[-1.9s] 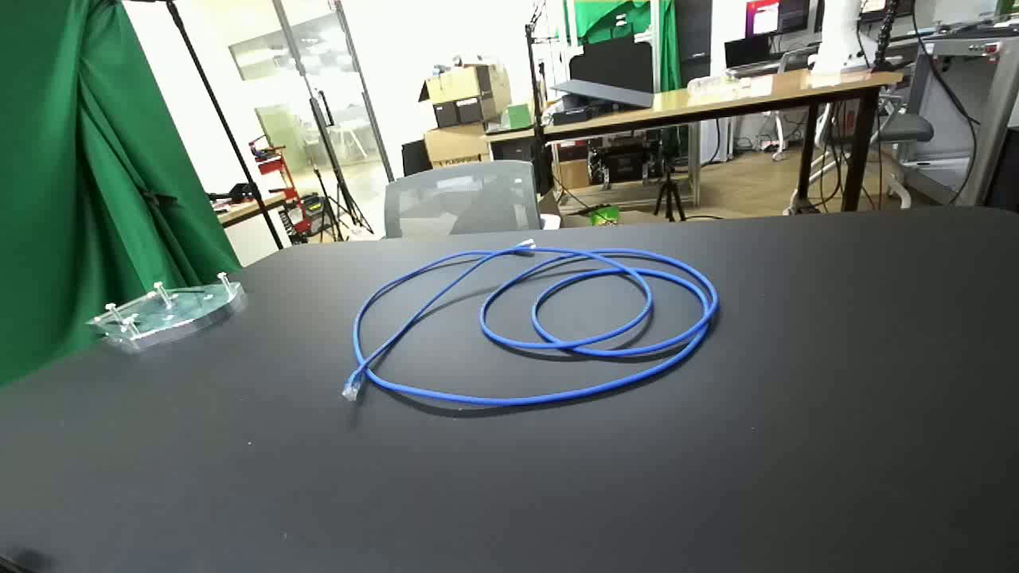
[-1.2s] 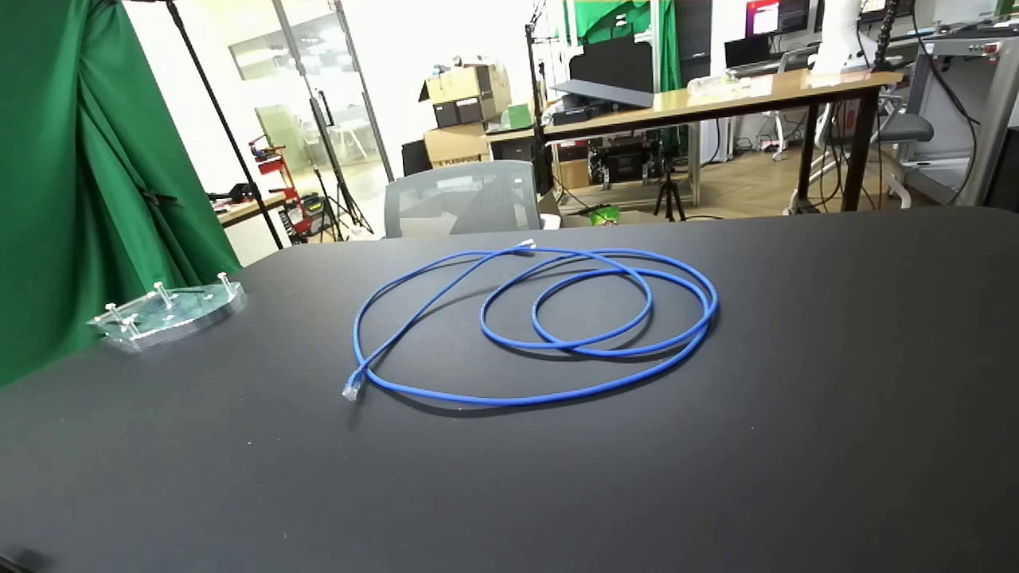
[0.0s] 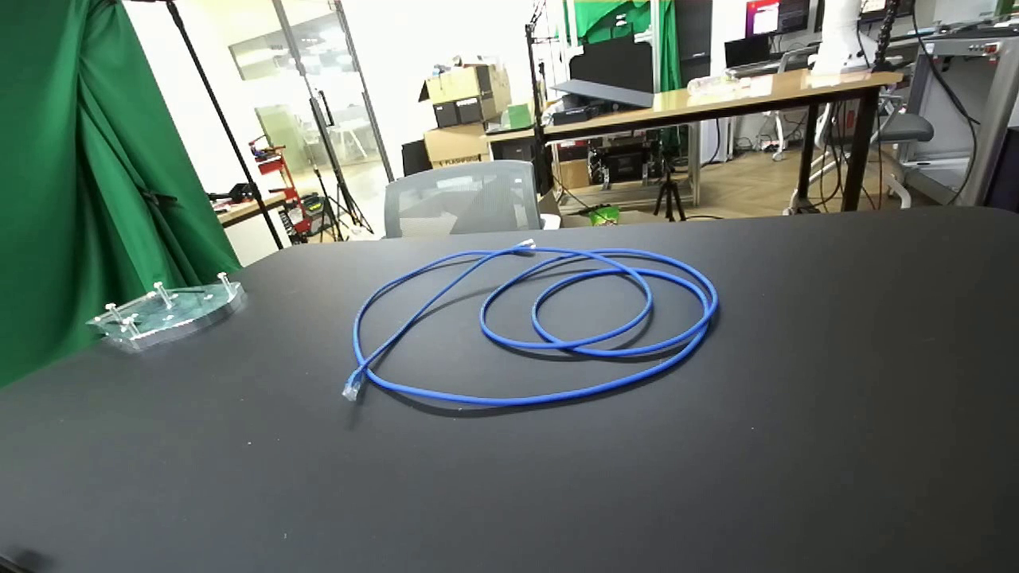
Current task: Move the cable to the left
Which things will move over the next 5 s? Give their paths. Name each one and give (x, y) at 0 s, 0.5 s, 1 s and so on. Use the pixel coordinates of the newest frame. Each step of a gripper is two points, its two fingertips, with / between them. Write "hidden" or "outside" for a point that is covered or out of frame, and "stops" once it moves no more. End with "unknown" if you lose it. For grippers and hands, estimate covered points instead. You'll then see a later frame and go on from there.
gripper: outside outside outside/(364, 16) outside/(457, 61) (639, 48)/(495, 95) (722, 201)/(603, 212) (657, 246)/(573, 245) (663, 265)/(583, 261) (671, 299)/(591, 291) (667, 322)/(594, 312) (645, 330)/(614, 325)

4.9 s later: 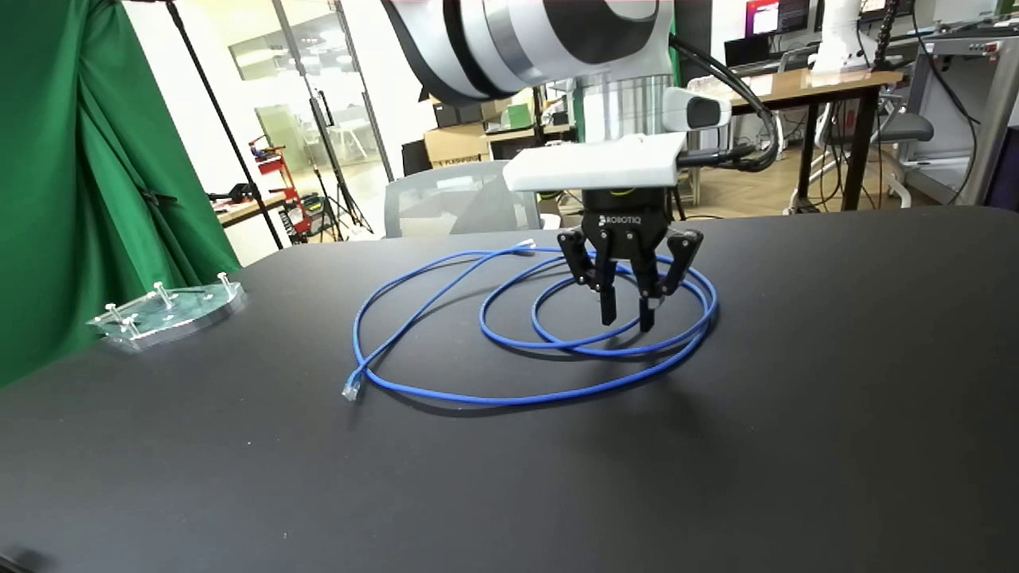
gripper: (648, 330)/(611, 324) (631, 333)/(631, 333) (640, 337)/(629, 335) (669, 335)/(614, 324) (678, 322)/(601, 306) (647, 326)/(610, 317) (621, 339)/(621, 339) (621, 343)/(618, 342) (644, 350)/(618, 343) (633, 347)/(632, 347) (627, 291)/(626, 291)

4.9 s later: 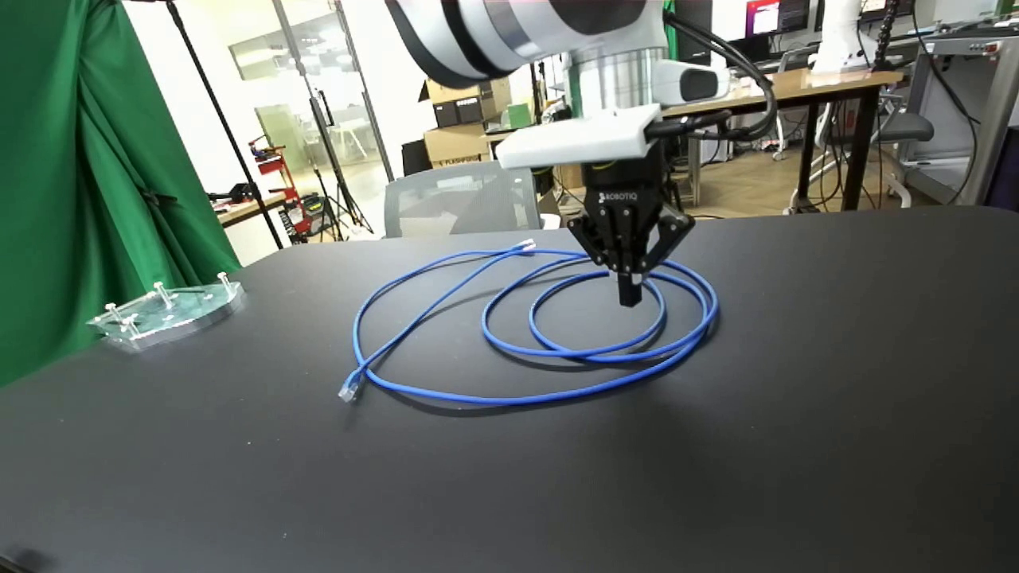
blue ethernet cable: (540, 323) (540, 323) (540, 323) (540, 323) (540, 323) (539, 322) (539, 322) (538, 322) (538, 317) (525, 308) (505, 313)
gripper: (632, 304)/(631, 304) (610, 255)/(591, 255) (669, 292)/(607, 286) (675, 308)/(595, 298) (689, 317)/(606, 306) (683, 340)/(605, 329) (658, 334)/(607, 327) (645, 322)/(634, 321) (643, 293)/(638, 292) (569, 223)/(565, 224) (490, 240)/(487, 241)

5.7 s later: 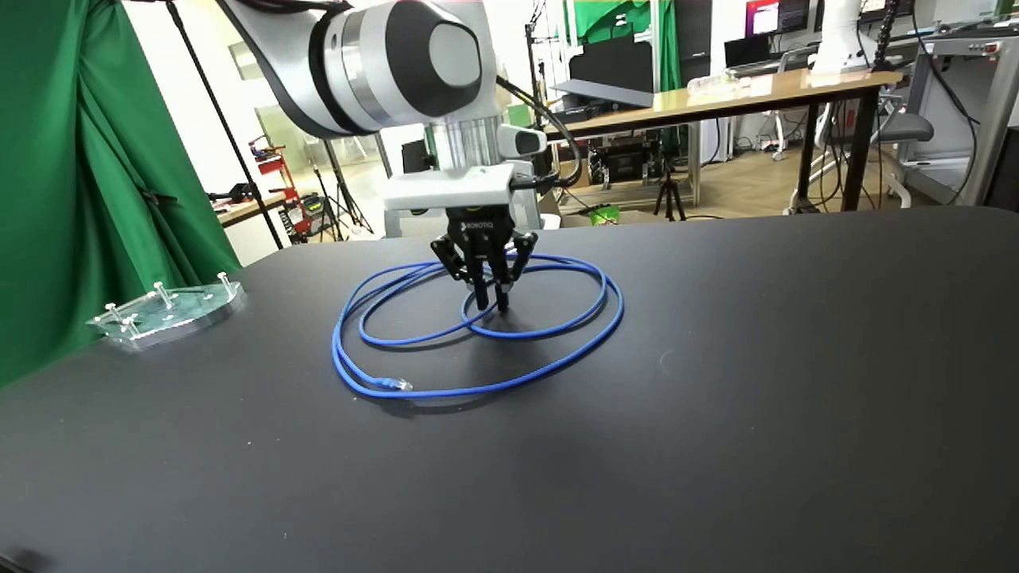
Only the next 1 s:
gripper: (503, 308)/(486, 308) (520, 297)/(475, 293) (531, 262)/(470, 260)

